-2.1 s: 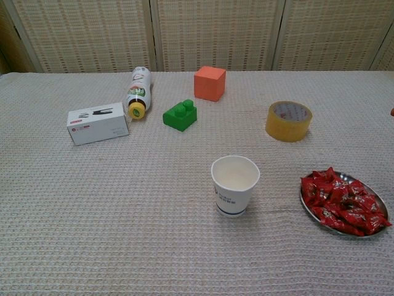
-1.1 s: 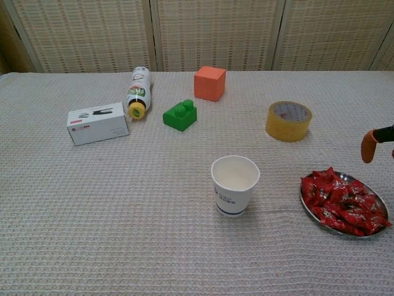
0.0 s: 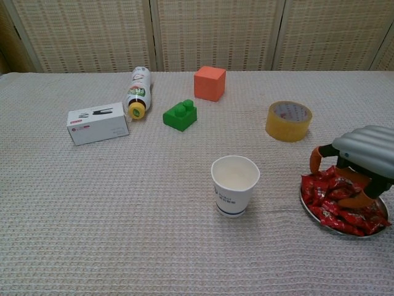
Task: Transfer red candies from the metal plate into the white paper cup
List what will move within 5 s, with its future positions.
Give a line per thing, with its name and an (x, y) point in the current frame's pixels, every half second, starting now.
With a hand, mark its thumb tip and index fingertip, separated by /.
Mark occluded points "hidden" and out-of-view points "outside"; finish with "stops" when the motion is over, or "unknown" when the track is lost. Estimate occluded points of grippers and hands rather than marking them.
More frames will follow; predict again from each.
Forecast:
red wrapped candy: (350, 191) (352, 191) (357, 185) (342, 167) (287, 149) (238, 158) (227, 165) hidden hidden hidden hidden
red wrapped candy: (326, 175) (326, 175) (326, 174) (326, 174) (326, 174) (326, 174) (326, 174) (326, 174) (326, 174) (331, 176) (339, 180)
robot hand with orange fingertips: (339, 203)/(315, 173) (343, 197)/(334, 184) (354, 192)/(350, 182) (343, 171)/(341, 163) (289, 153)/(287, 146) (240, 161)/(236, 154) (237, 172)/(219, 147) (275, 177)/(242, 132) (321, 182)/(294, 148) (338, 192)/(320, 169) (338, 191)/(333, 180)

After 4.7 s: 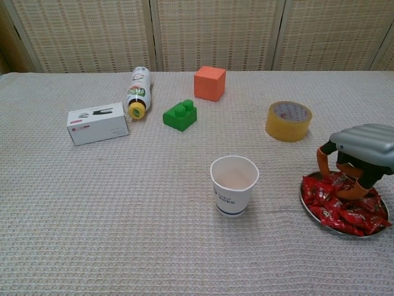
red wrapped candy: (335, 179) (341, 181) (331, 164) (274, 164) (241, 166) (231, 166) (225, 164) (232, 182) (232, 187) stops
robot hand with orange fingertips: (337, 194)/(327, 179) (338, 189)/(337, 181) (329, 171)/(329, 163) (272, 171)/(272, 163) (238, 174)/(238, 166) (228, 173)/(228, 166) (223, 171)/(224, 164) (229, 169)/(216, 150) (288, 181)/(261, 149) (338, 199)/(304, 160) (355, 208)/(321, 170)

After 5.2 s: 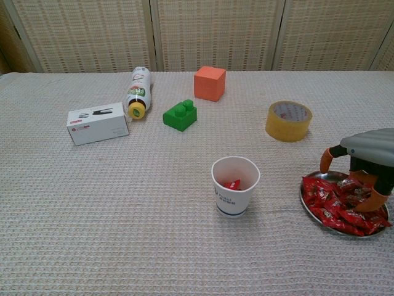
red wrapped candy: (356, 200) (354, 197) (354, 195) (357, 193) (359, 192) (358, 193) (358, 192) (336, 171) (281, 153) (252, 164) (246, 181)
robot hand with orange fingertips: (356, 208)/(324, 173) (350, 205)/(326, 180) (349, 202)/(336, 187) (350, 197)/(348, 191) (352, 195)/(354, 190) (352, 198)/(345, 191) (349, 195)/(351, 191) (324, 173)/(329, 169) (270, 155)/(274, 150) (246, 163)/(246, 155) (270, 168)/(254, 149)

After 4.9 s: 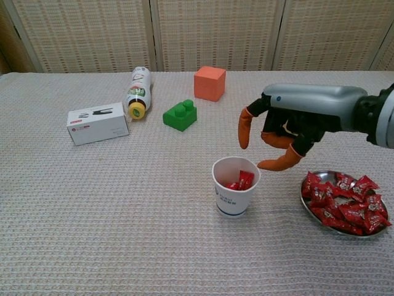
red wrapped candy: (319, 195) (319, 195) (320, 194) (326, 195) (336, 197) (318, 166) (284, 156) (254, 162) (233, 176) (230, 179) (230, 179)
red wrapped candy: (325, 216) (325, 216) (325, 216) (323, 213) (318, 205) (315, 205) stops
robot hand with orange fingertips: (258, 165)/(244, 148) (318, 180)/(294, 154) (337, 202)/(310, 174) (347, 212)/(333, 189) (346, 207)/(350, 198) (318, 174)/(327, 164) (282, 163)/(292, 153) (254, 169)/(260, 159) (269, 175)/(247, 148) (308, 192)/(283, 167) (334, 208)/(312, 188)

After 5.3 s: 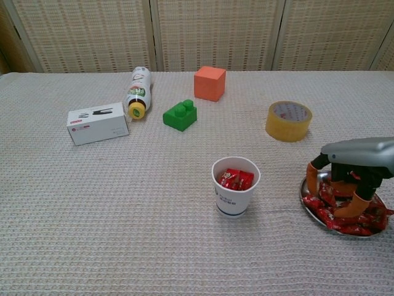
red wrapped candy: (315, 204) (318, 205) (318, 203) (319, 205) (323, 202) (327, 197) (313, 177) (269, 153) (253, 162) (246, 179) (246, 179)
robot hand with orange fingertips: (334, 214)/(314, 195) (340, 216)/(331, 201) (338, 210)/(340, 202) (337, 214)/(325, 200) (338, 211)/(333, 201) (341, 206)/(343, 200) (325, 186)/(328, 181) (280, 162)/(284, 157) (262, 162)/(258, 155) (251, 168)/(239, 159) (318, 198)/(297, 179)

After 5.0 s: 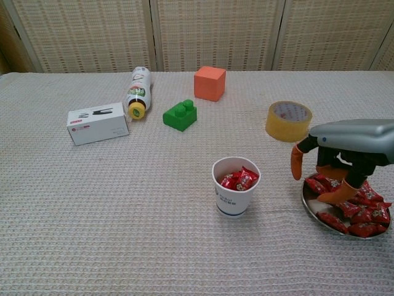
red wrapped candy: (332, 223) (332, 223) (332, 223) (332, 223) (333, 222) (333, 221) (330, 220) (328, 217) (329, 211) (331, 207) (318, 190)
robot hand with orange fingertips: (318, 198)/(297, 179) (342, 217)/(319, 198) (349, 224)/(326, 205) (349, 229)/(327, 210) (349, 231)/(329, 214) (351, 230)/(337, 215) (346, 230)/(334, 216) (342, 226)/(337, 216) (343, 219)/(345, 212) (344, 213)/(346, 207) (331, 195)/(336, 189)

